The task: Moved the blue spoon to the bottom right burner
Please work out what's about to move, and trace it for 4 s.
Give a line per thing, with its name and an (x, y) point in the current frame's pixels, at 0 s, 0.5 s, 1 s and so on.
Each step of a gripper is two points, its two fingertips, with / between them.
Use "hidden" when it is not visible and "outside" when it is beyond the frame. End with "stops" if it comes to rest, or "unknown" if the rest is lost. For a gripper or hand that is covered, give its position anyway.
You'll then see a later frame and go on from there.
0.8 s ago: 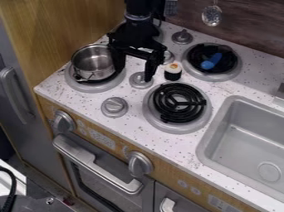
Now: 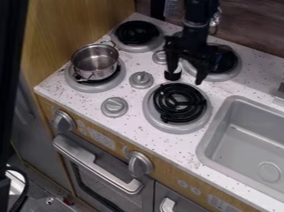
blue spoon: (215, 58) (215, 58) (215, 58) (214, 58) (211, 59) (202, 60) (190, 75) (179, 90) (168, 105)
black robot gripper: (171, 74)/(198, 85) (180, 70)/(205, 81) (188, 67)/(213, 77) (196, 63)/(218, 73) (204, 62)/(212, 69) (194, 64)/(203, 72) (178, 75)/(193, 85) (161, 87)/(183, 98) (145, 99)/(173, 112)

